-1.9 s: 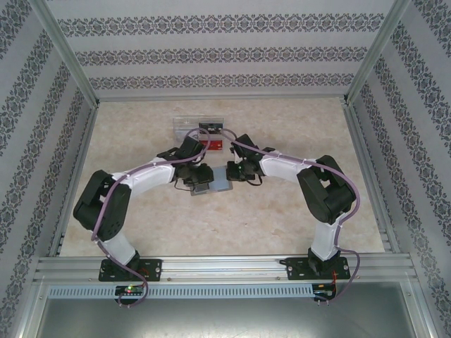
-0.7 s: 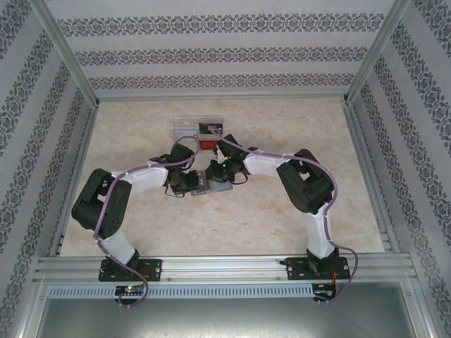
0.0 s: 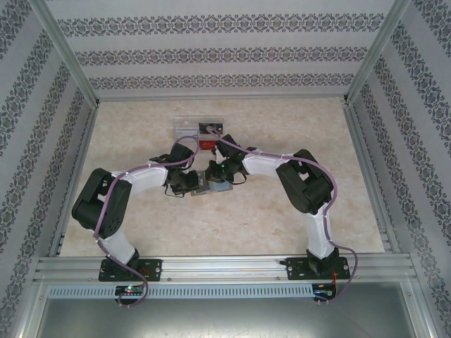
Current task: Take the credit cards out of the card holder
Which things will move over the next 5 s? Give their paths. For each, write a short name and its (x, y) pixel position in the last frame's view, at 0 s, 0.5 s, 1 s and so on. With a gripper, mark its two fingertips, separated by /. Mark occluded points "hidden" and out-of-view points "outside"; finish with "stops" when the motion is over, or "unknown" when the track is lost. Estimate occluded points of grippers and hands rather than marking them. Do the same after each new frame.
black VIP credit card: (202, 182) (211, 178) (209, 179) (207, 179) (208, 179) (208, 180) (208, 180) (208, 180) (208, 180) (207, 180) (213, 178)
robot's left gripper: (195, 189)/(196, 188) (197, 188)/(198, 188) (197, 188)/(199, 187) (200, 177)/(204, 176) (201, 181)/(202, 181) stops
robot's right gripper: (207, 180)/(207, 180) (218, 175)/(218, 175) (214, 178)/(216, 178) (214, 178)/(215, 178) (215, 179)/(215, 179) (217, 178)/(219, 179) (212, 181)/(214, 182) (214, 180)/(216, 180) (213, 181)/(216, 182) (213, 181)/(213, 181) (220, 179)/(220, 179)

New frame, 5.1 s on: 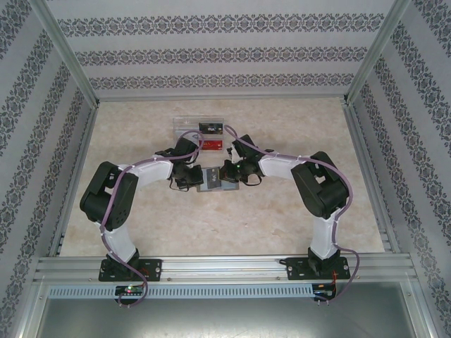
black VIP credit card: (214, 178) (214, 178) (211, 179) (209, 180) (209, 180) (209, 180) (209, 180) (209, 180) (210, 179) (214, 179) (223, 177)
robot's right gripper: (221, 178)/(221, 178) (221, 178)/(221, 178) (217, 180)/(217, 181) (217, 180)/(218, 180) (221, 180)/(221, 180) (219, 179)/(221, 180) (216, 179)/(219, 180) (214, 180)/(216, 180) (216, 180)/(217, 180) (222, 179)/(222, 179) (230, 176)/(230, 176)

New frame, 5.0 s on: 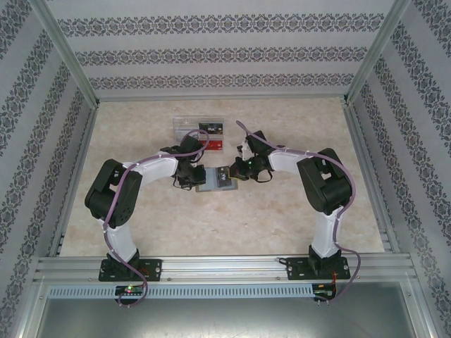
black VIP credit card: (223, 177) (233, 173) hidden hidden hidden hidden hidden (210, 129) stops
robot's left gripper: (200, 184)/(201, 183) (199, 183)/(201, 182) (178, 164)/(191, 160) (152, 169)/(177, 159) (149, 171)/(173, 162) (147, 173)/(172, 163) (147, 173)/(171, 163) (148, 173)/(172, 164) (152, 175)/(175, 165) (171, 178)/(189, 171) (182, 182)/(198, 176)
robot's right gripper: (231, 176)/(231, 176) (238, 171)/(238, 171) (233, 145)/(233, 145) (215, 130)/(215, 129) (215, 126)/(215, 126) (212, 131)/(212, 130) (212, 131)/(213, 127) (217, 119)/(219, 115) (228, 127)/(229, 126) (240, 180)/(241, 180) (237, 184)/(238, 183)

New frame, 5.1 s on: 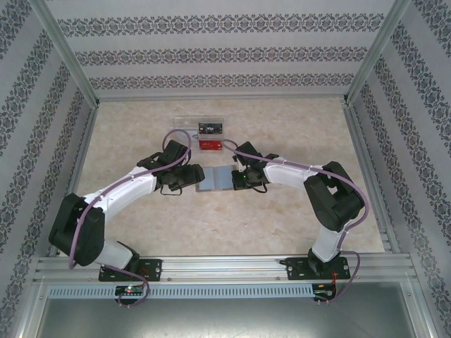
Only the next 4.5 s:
robot's left gripper: (185, 182)/(200, 177) (198, 182)/(210, 179) (201, 186)/(211, 184) (211, 184)/(220, 182) (196, 162)/(214, 159) (135, 154)/(162, 145) (106, 163)/(131, 155) (119, 162)/(142, 157) (126, 162)/(150, 159) (130, 160)/(154, 159)
robot's right gripper: (237, 184)/(238, 184) (237, 183)/(237, 183) (236, 183)/(236, 183) (235, 183)/(235, 183) (238, 170)/(243, 170) (275, 139)/(299, 144) (291, 145)/(316, 148) (296, 144)/(320, 146) (295, 155)/(319, 156) (294, 152)/(318, 153)

